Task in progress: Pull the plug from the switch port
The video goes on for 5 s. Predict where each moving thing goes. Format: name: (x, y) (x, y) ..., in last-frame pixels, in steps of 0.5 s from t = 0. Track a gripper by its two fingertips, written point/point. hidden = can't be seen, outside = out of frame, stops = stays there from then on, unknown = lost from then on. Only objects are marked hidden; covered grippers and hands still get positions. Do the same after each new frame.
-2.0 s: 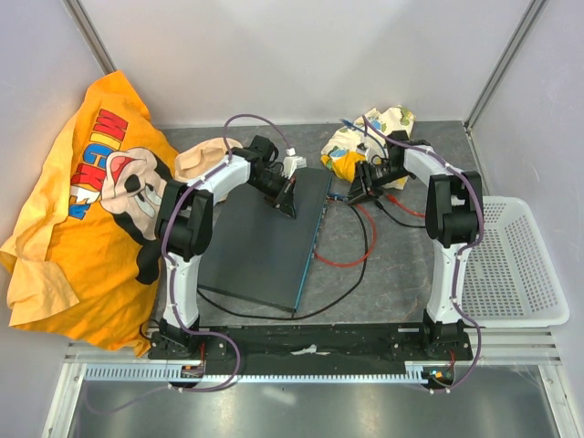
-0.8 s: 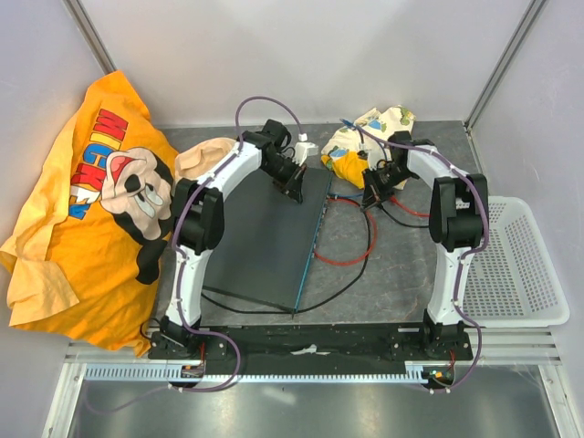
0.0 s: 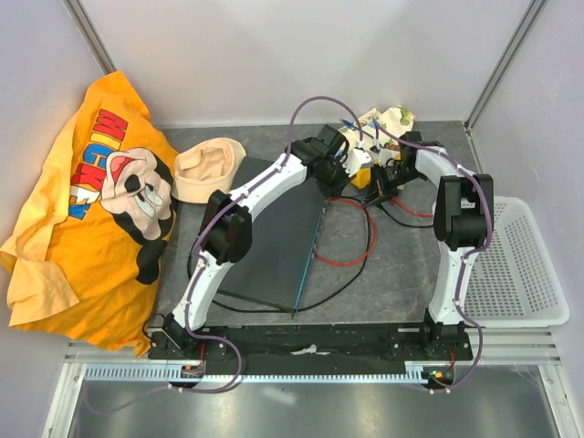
robot's left gripper: (339, 196)/(339, 196) (335, 192)/(335, 192) (332, 191)/(332, 191) (331, 192)/(331, 192) (333, 192)/(333, 192) (337, 182)/(337, 182) (332, 195)/(332, 195) (332, 196)/(332, 196) (332, 192)/(332, 192) stops

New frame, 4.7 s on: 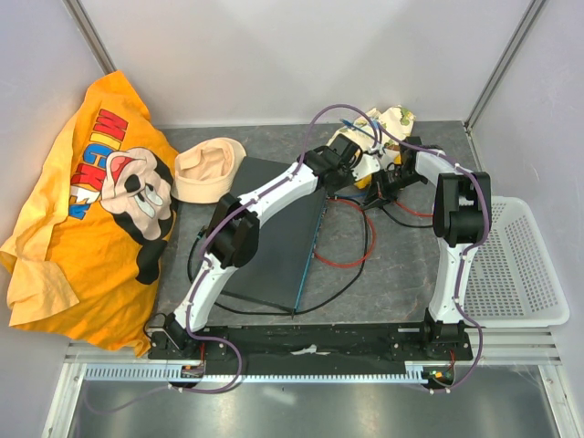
long black cable: (308, 307) (308, 307) (308, 307) (308, 307) (308, 305) (309, 298) (320, 281) (330, 264) (343, 252) (357, 241) (359, 238)
robot's left gripper: (336, 184)/(336, 184) (331, 193)/(331, 193) (331, 194)/(331, 194) (330, 194)/(330, 194) (329, 195)/(329, 195) (328, 195)/(328, 195) (329, 199)/(329, 199) (331, 199)/(331, 199) (319, 190)/(319, 190) (301, 175)/(301, 175) (300, 175)/(300, 175)
robot's right gripper: (361, 208)/(361, 208) (361, 208)/(361, 208) (360, 208)/(360, 208) (360, 208)/(360, 208) (358, 199)/(358, 199) (357, 189)/(357, 189) (392, 194)/(392, 194) (384, 178)/(384, 178) (393, 148)/(393, 148) (454, 102)/(454, 102) (502, 61)/(502, 61)

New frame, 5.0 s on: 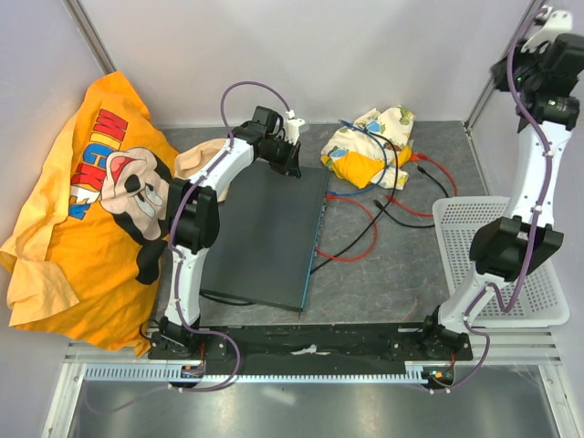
dark grey network switch: (267, 235) (267, 235) (267, 235) (267, 235) (273, 231) (284, 226) stops
long black cable: (359, 238) (359, 238) (359, 238) (358, 237) (369, 196) (411, 150) (419, 169) (398, 203) (385, 219) (381, 224) (381, 224)
blue cable: (385, 162) (385, 162) (385, 162) (385, 162) (386, 157) (388, 147) stops
red looped cable: (377, 230) (377, 230) (377, 230) (377, 230) (379, 217) (379, 203) (388, 209) stops
robot's left gripper: (300, 175)/(300, 175) (295, 178)/(297, 179) (291, 184)/(293, 185) (293, 187)/(295, 188) (293, 189)/(295, 190) (295, 190)/(297, 191) (297, 191)/(299, 192) (299, 194)/(301, 195) (283, 203)/(283, 203) (253, 221)/(253, 221) (246, 230)/(246, 230)
robot's right gripper: (492, 68)/(494, 68) (384, 176)/(394, 185) (384, 193)/(395, 199) (386, 197)/(386, 197) (390, 138)/(390, 138) (447, 90)/(447, 90) (460, 107)/(460, 107) (429, 165)/(442, 174) (358, 189)/(358, 189) (337, 253)/(337, 253) (347, 269)/(347, 269)

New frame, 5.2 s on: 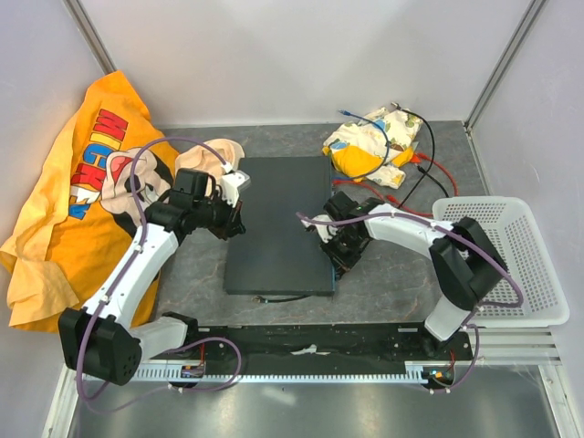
dark grey network switch: (281, 226) (270, 230) stops
blue cable: (388, 147) (388, 158) stops
red looped cable: (387, 210) (383, 225) stops
robot's left gripper: (245, 229)/(245, 229) (247, 230)/(247, 230) (272, 200)/(272, 200) (297, 178)/(297, 178) (299, 195)/(299, 195) stops
robot's right gripper: (336, 278)/(336, 278) (318, 263)/(318, 263) (334, 185)/(342, 181) (334, 184)/(341, 184) (335, 189)/(340, 190) (331, 187)/(333, 188) (332, 185)/(333, 188) (335, 187)/(336, 190) (330, 192)/(331, 194) stops

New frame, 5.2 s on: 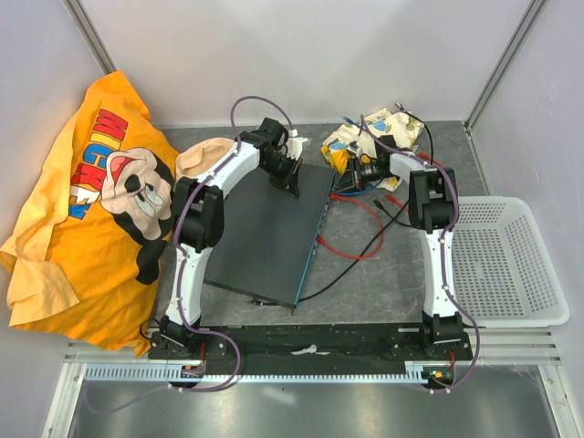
blue cable: (389, 161) (389, 161) (388, 159) (387, 158) (387, 158) (392, 156) (423, 146) (424, 136) (431, 165) (437, 191) (438, 187)
robot's left gripper: (299, 197)/(299, 197) (299, 197)/(299, 197) (300, 198)/(300, 198) (300, 199)/(300, 199) (300, 199)/(300, 199) (300, 198)/(300, 198) (301, 197)/(301, 197) (302, 197)/(302, 197) (302, 198)/(302, 198) (299, 200)/(299, 200) (281, 224)/(281, 224)
robot's right gripper: (331, 194)/(331, 194) (330, 192)/(330, 192) (329, 191)/(329, 192) (327, 190)/(327, 190) (328, 187)/(328, 188) (334, 186)/(334, 186) (359, 153)/(360, 153) (376, 127)/(376, 127) (382, 165)/(383, 165) (356, 146)/(371, 148) (333, 171)/(333, 171)

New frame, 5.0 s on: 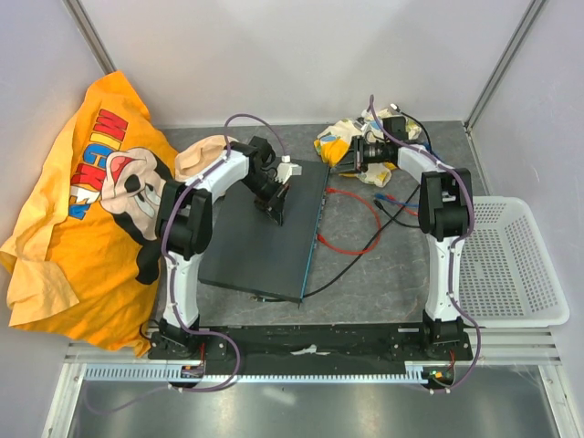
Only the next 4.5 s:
robot's left gripper: (282, 224)/(282, 224) (277, 208)/(277, 208) (281, 204)/(281, 204) stops
robot's right gripper: (333, 171)/(333, 171) (334, 175)/(337, 177) (332, 187)/(336, 190) (325, 190)/(328, 194) (325, 188)/(327, 191) stops

